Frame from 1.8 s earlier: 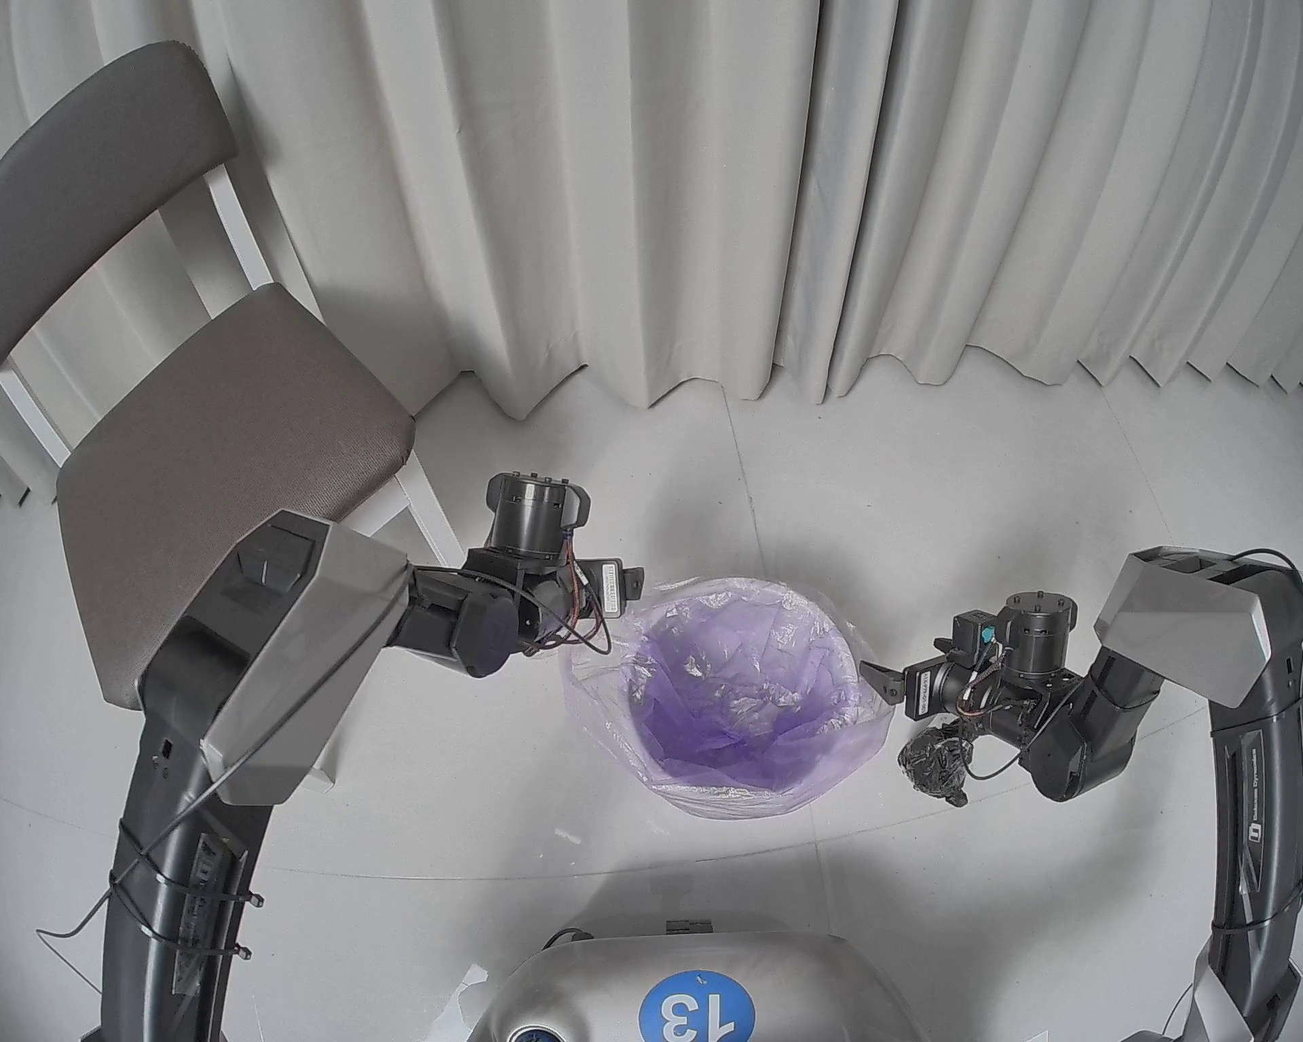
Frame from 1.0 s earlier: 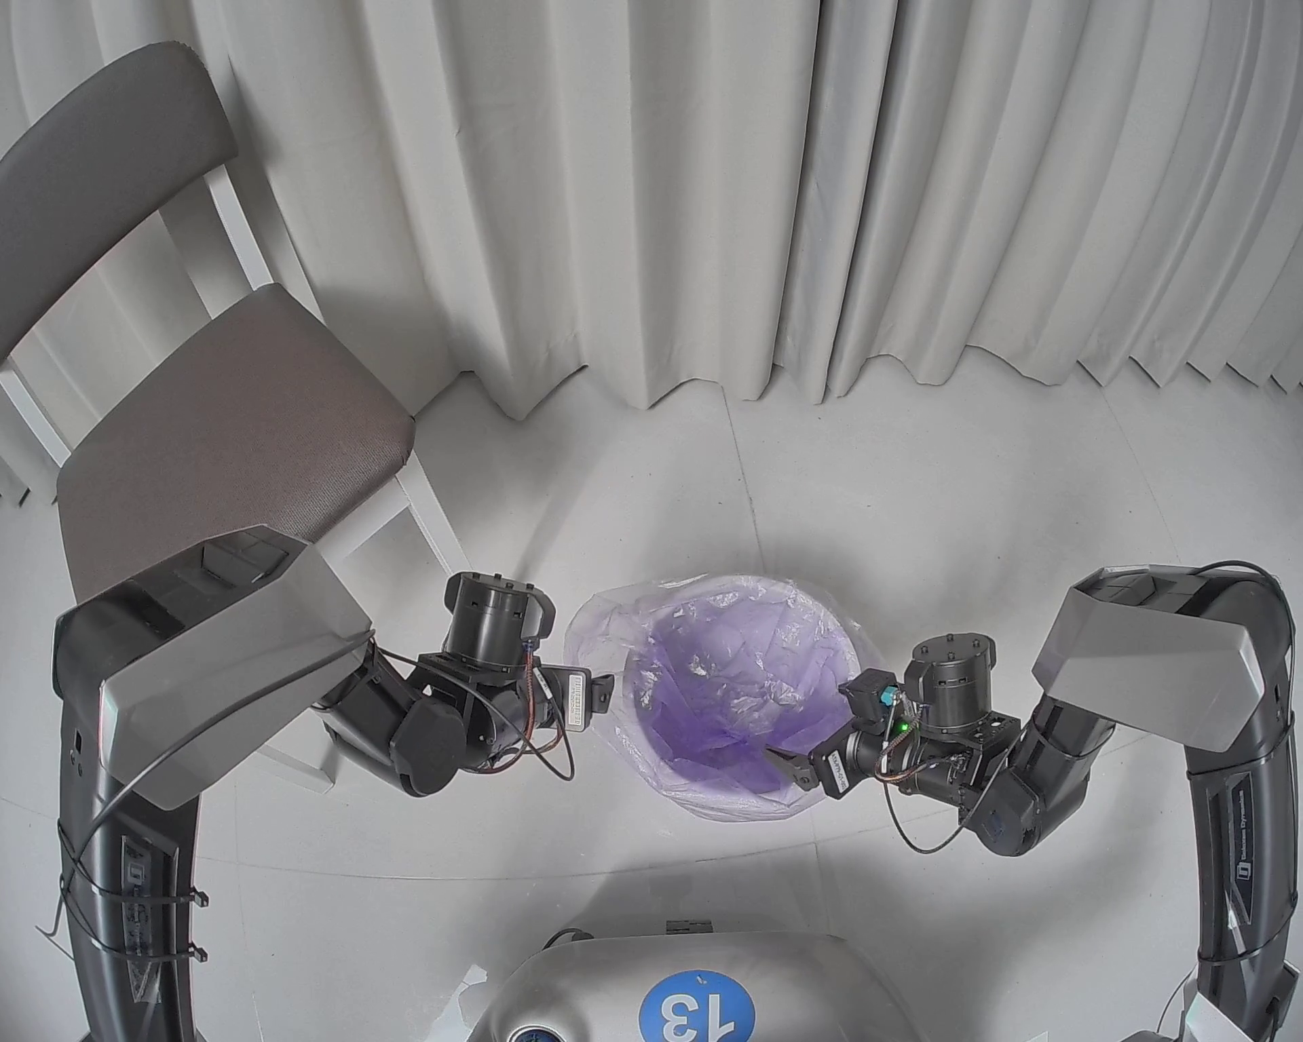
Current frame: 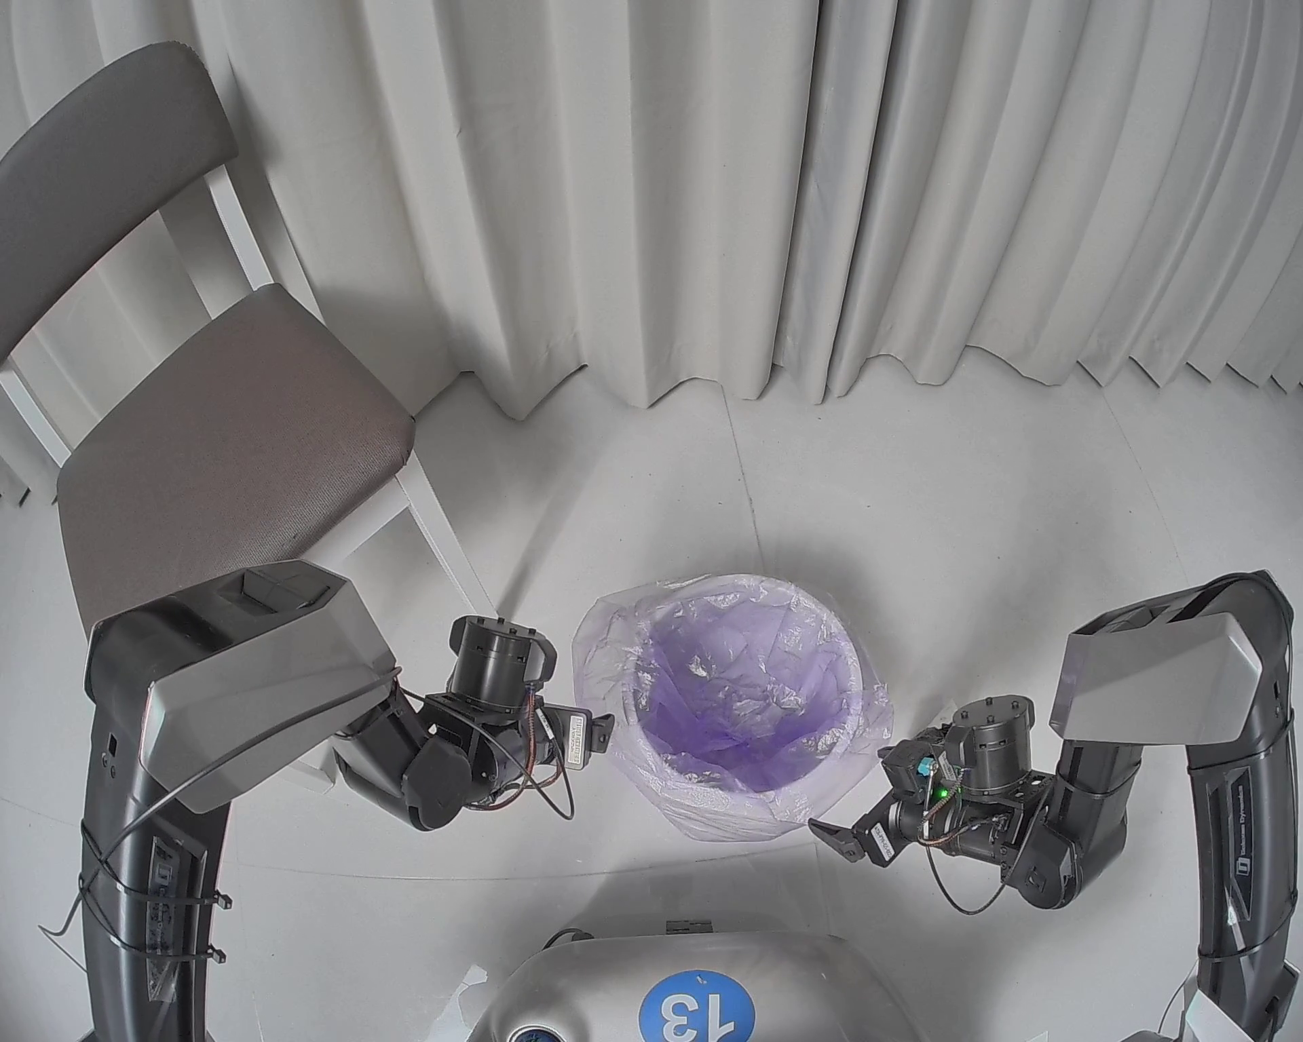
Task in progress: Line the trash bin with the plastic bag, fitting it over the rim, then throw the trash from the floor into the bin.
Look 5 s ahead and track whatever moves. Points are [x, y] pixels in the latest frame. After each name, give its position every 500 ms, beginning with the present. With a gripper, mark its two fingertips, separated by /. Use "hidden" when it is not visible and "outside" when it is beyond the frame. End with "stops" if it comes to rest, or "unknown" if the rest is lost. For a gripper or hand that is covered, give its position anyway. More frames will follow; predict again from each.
robot's left gripper: [518, 711]/[609, 729] [523, 704]/[611, 726] [520, 679]/[603, 708] [520, 627]/[594, 662] [538, 647]/[603, 691] [511, 650]/[585, 676] [464, 612]/[548, 625] [442, 591]/[529, 595] [445, 583]/[534, 587] [437, 557]/[533, 562] [407, 527]/[511, 530]
robot's right gripper: [813, 826]/[880, 762] [813, 832]/[877, 779] [822, 808]/[890, 756] [913, 763]/[986, 719] [928, 755]/[1001, 714] [931, 741]/[1003, 711] [867, 735]/[936, 708] [844, 720]/[910, 692] [874, 697]/[943, 667] [972, 626]/[1044, 598] [1034, 636]/[1105, 610]

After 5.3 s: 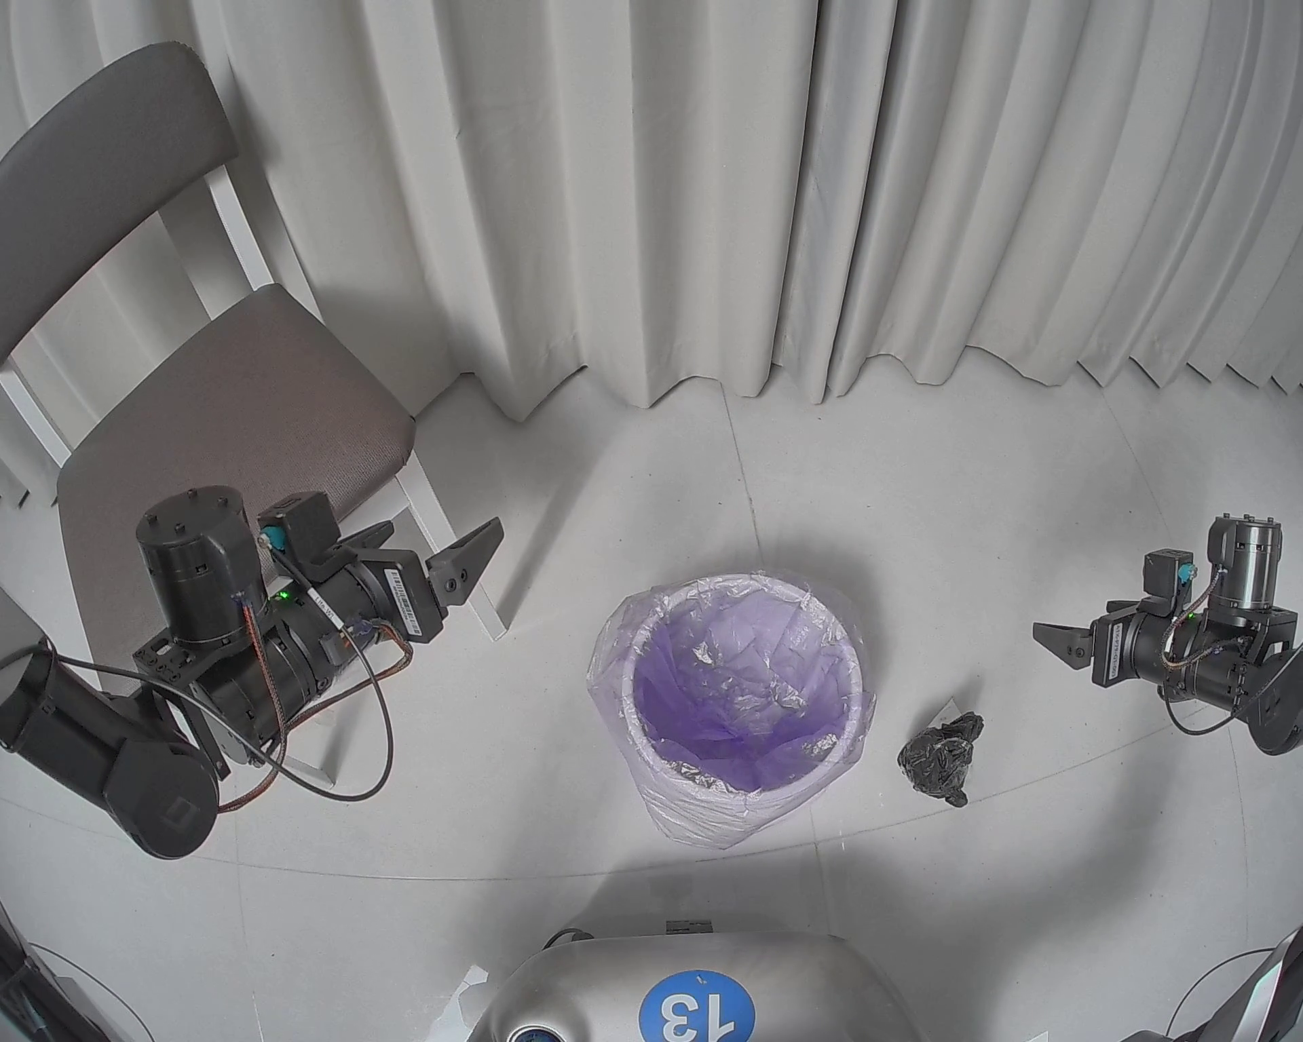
robot's left gripper: [396, 537]/[500, 541] [374, 583]/[479, 589] [417, 620]/[527, 634] [420, 645]/[530, 668] [419, 649]/[529, 672] [428, 661]/[536, 684] [436, 678]/[544, 702] [437, 682]/[545, 707] [440, 681]/[548, 706] [446, 690]/[553, 716] [447, 698]/[553, 724]
robot's right gripper: [1037, 633]/[1107, 614] [1018, 635]/[1086, 623] [962, 726]/[1027, 716] [930, 747]/[992, 738] [919, 695]/[980, 689] [913, 732]/[975, 726] [937, 730]/[942, 730] [950, 726]/[955, 726] [934, 717]/[995, 707] [921, 690]/[981, 679] [911, 749]/[970, 737]

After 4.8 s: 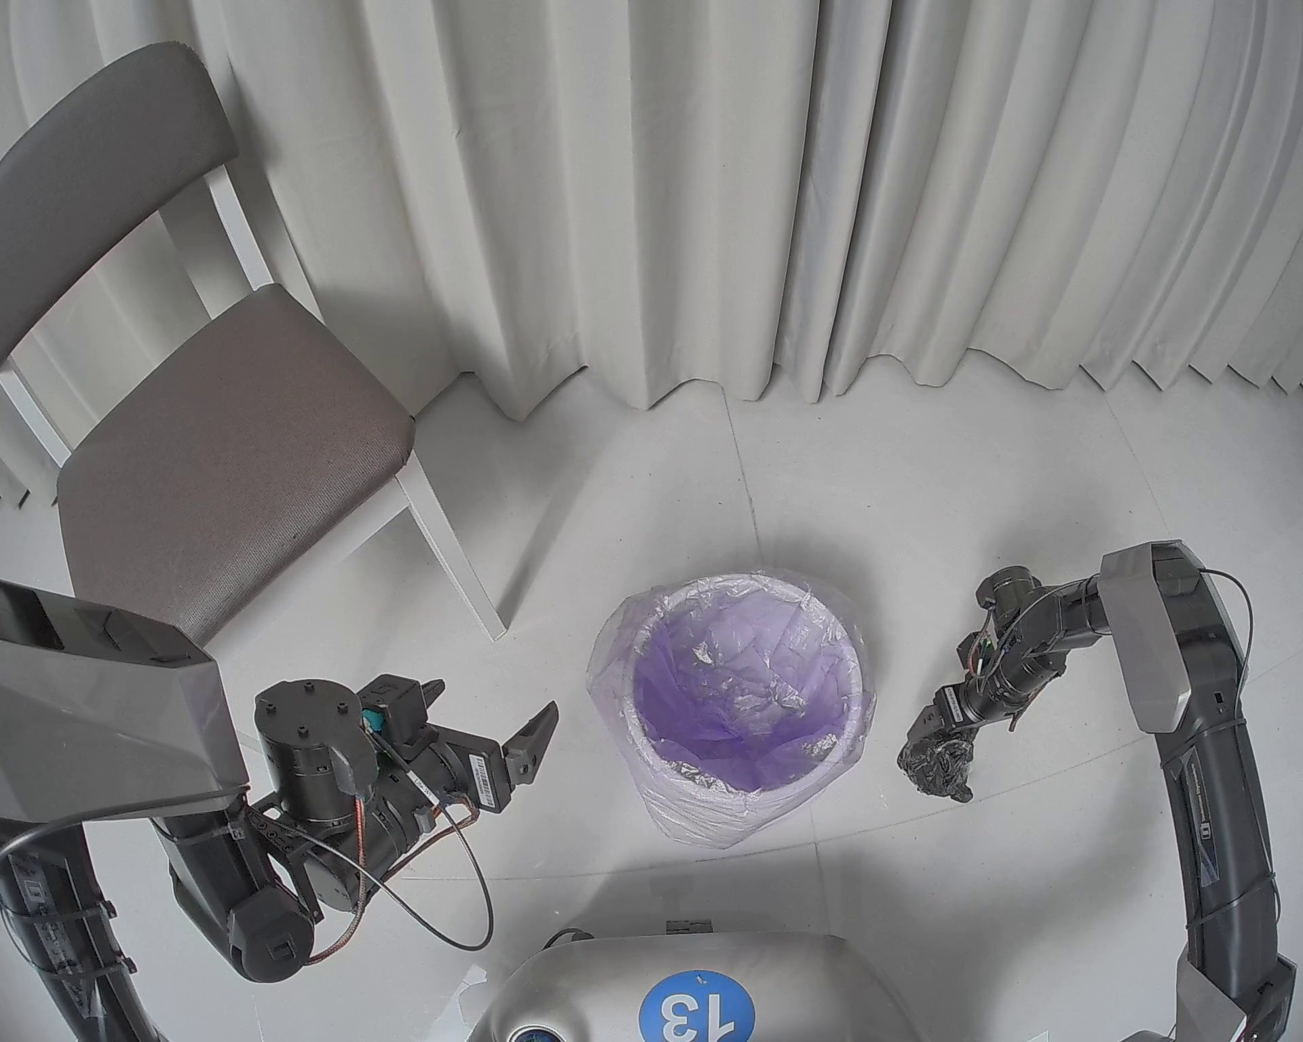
crumpled black plastic trash: [939, 755] [938, 758] [937, 759] [937, 753] [938, 738] [939, 723] [958, 691] [985, 633] [1006, 543] [1001, 503] [986, 485]
robot's left gripper: [447, 693]/[554, 720] [444, 700]/[551, 726] [441, 707]/[548, 732] [434, 713]/[541, 739] [417, 709]/[525, 732] [398, 725]/[505, 740] [390, 713]/[498, 723] [376, 685]/[491, 698] [362, 675]/[480, 688] [361, 692]/[480, 711] [360, 697]/[480, 720]
robot's right gripper: [913, 742]/[973, 730] [910, 751]/[969, 739] [936, 745]/[938, 745] [932, 738]/[935, 738] [937, 712]/[939, 712] [950, 700]/[953, 700] [964, 675]/[967, 675] [999, 613]/[1002, 613] [1025, 526]/[1028, 526] [1038, 467]/[1041, 465] [1011, 461]/[1015, 458]

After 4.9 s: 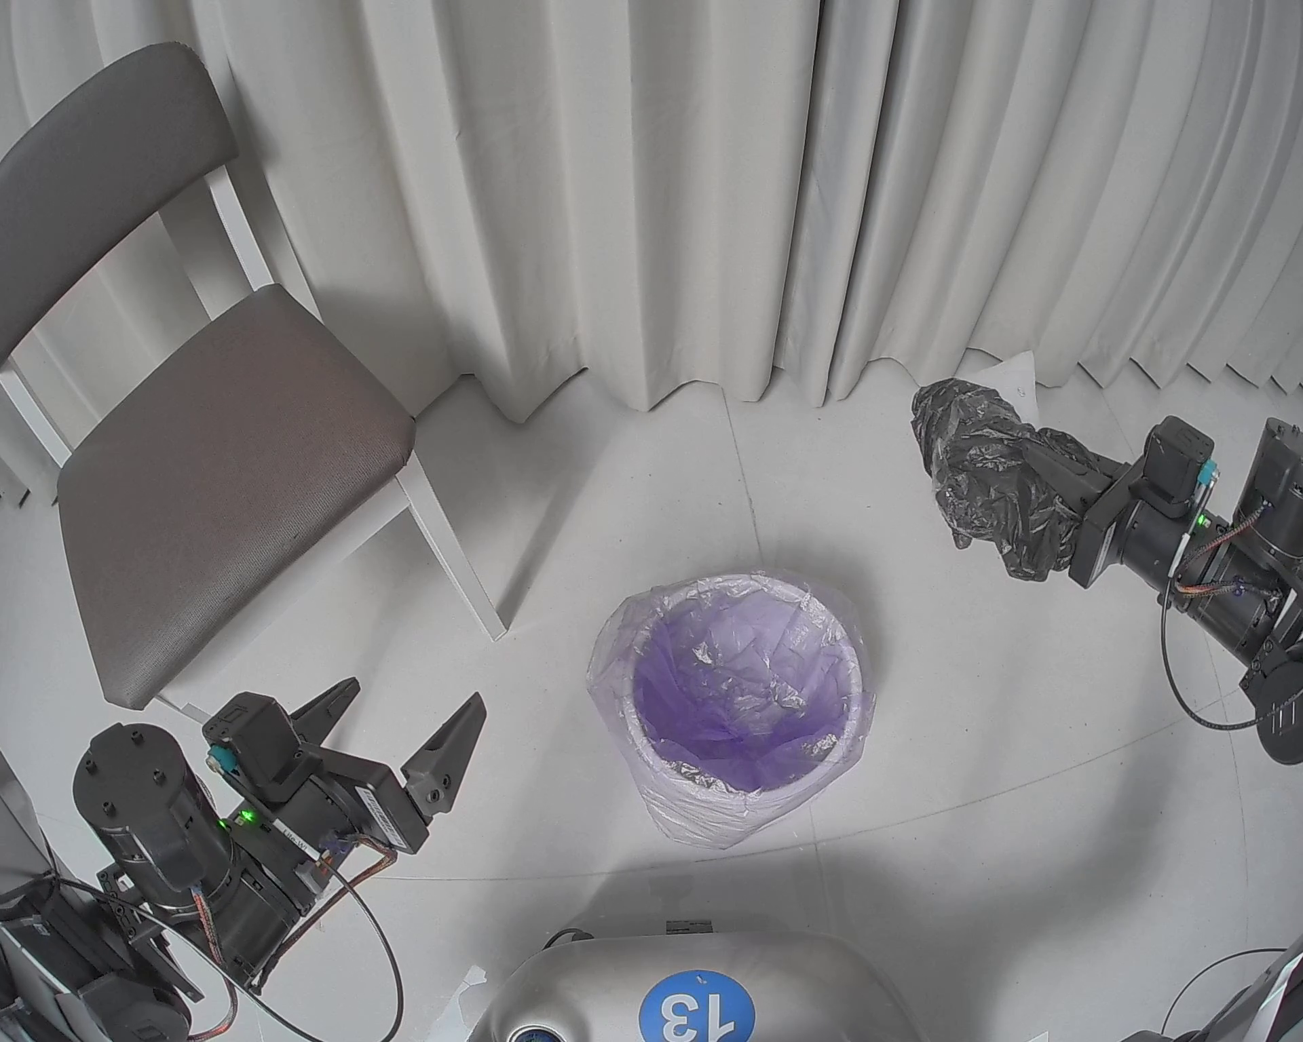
crumpled black plastic trash: [998, 470] [938, 545] [878, 621] [818, 696] [768, 692] [760, 693] [746, 699] [738, 712] [741, 728] [745, 714] [747, 687]
robot's left gripper: [361, 694]/[481, 716] [355, 699]/[475, 724] [358, 698]/[480, 726] [339, 682]/[458, 706] [293, 640]/[405, 649] [271, 632]/[381, 636] [255, 639]/[364, 645] [251, 635]/[359, 640] [252, 634]/[361, 640] stops
robot's right gripper: [1022, 453]/[1025, 450] [972, 512]/[976, 507] [918, 613]/[922, 606] [829, 672]/[833, 666] [774, 675]/[778, 672] [763, 648]/[767, 645] [757, 672]/[761, 670] [736, 689]/[739, 687] [736, 713]/[740, 711] [740, 690]/[744, 689] [745, 644]/[749, 642]

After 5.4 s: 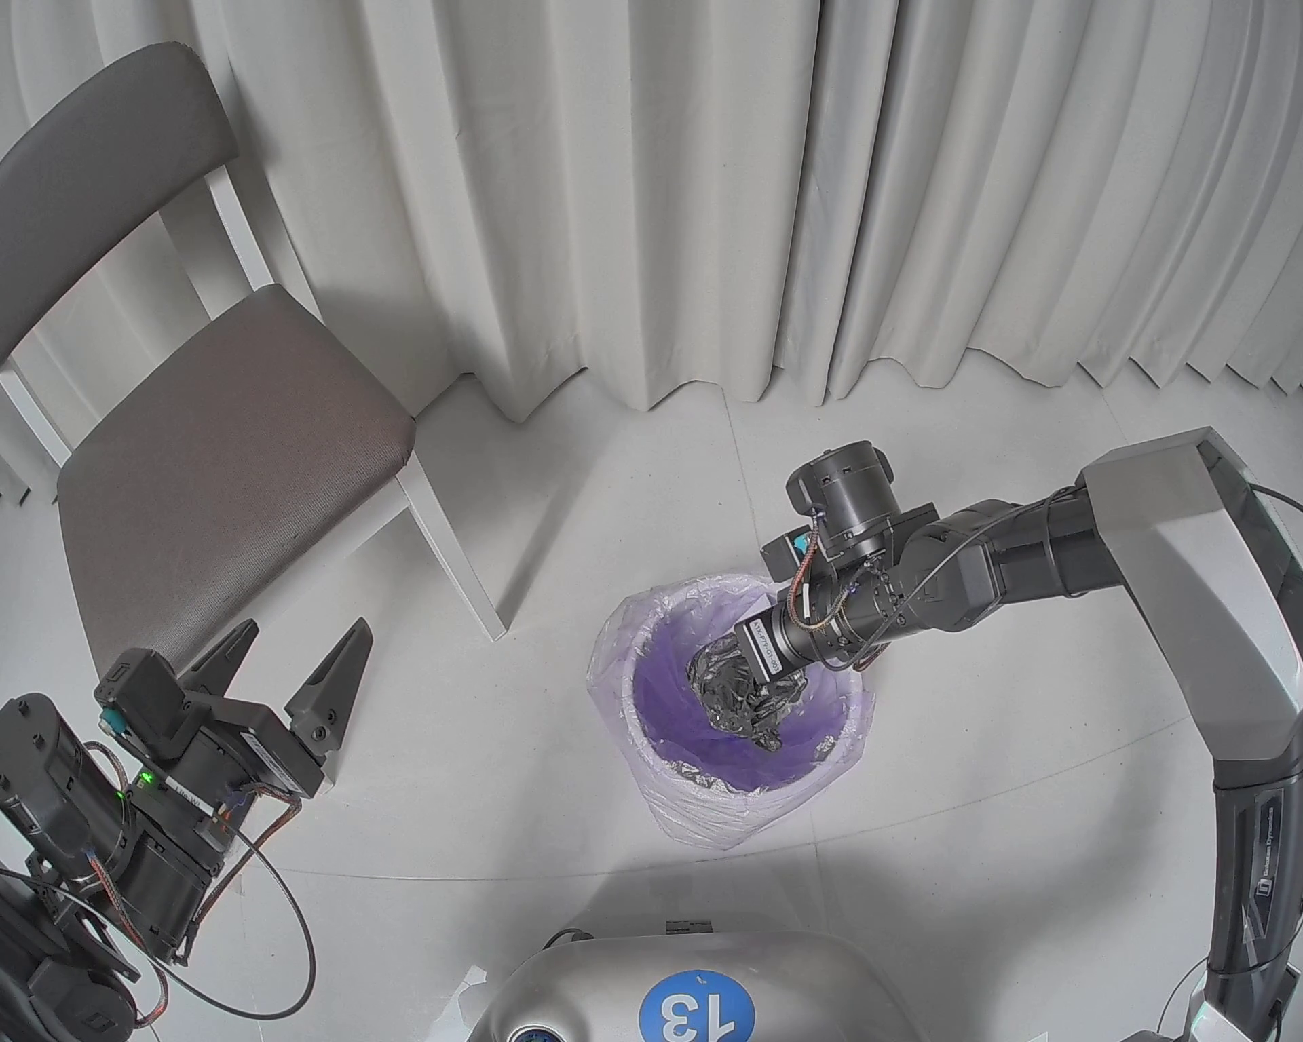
crumpled black plastic trash: [747, 686] [742, 712] [737, 739] stops
robot's left gripper: [260, 635]/[369, 642] [261, 635]/[369, 642] [261, 635]/[369, 642] [262, 635]/[370, 642] [320, 634]/[437, 649] [340, 537]/[467, 549] [261, 325]/[406, 320] [83, 344]/[208, 323] outside/[65, 595] outside/[3, 825] outside
robot's right gripper: [746, 654]/[751, 652] [704, 675]/[784, 636] [707, 661]/[791, 623] [792, 583]/[883, 565] [1013, 523]/[1089, 523] [1069, 493]/[1144, 470] [1116, 280]/[1193, 285] [1235, 246]/[1295, 273] outside outside outside

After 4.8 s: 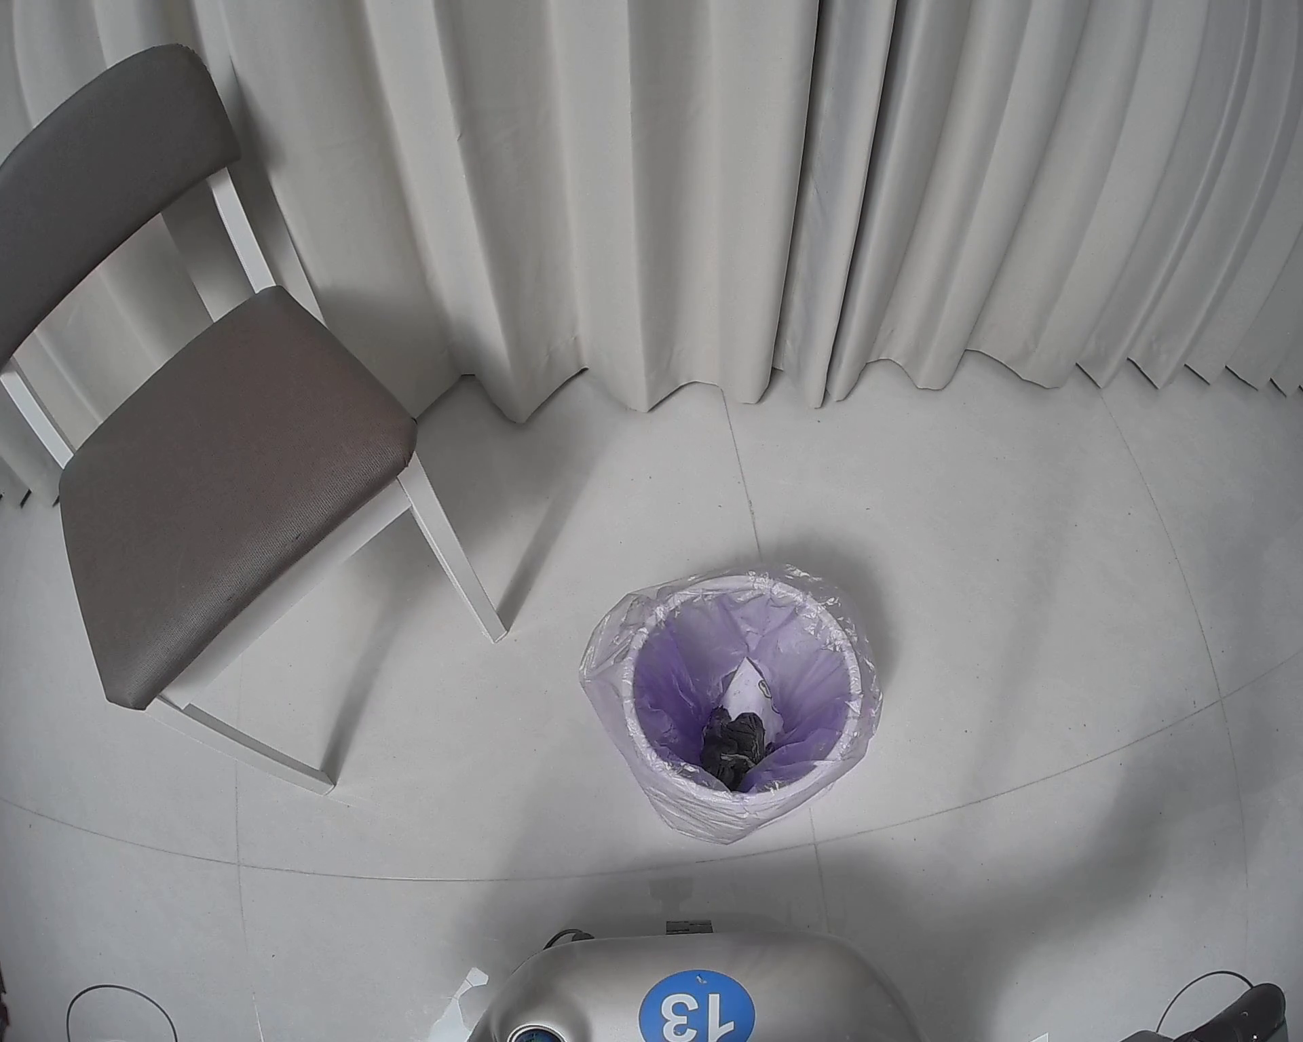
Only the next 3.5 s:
robot's left gripper: outside outside/[28, 852] [3, 825]/[81, 865] [43, 854]/[118, 887] [75, 865]/[170, 934] [89, 876]/[187, 949] stops
robot's right gripper: outside outside outside outside [1225, 884]/[1293, 816] [1214, 891]/[1296, 816] [1234, 868]/[1299, 828] [1230, 871]/[1299, 827]

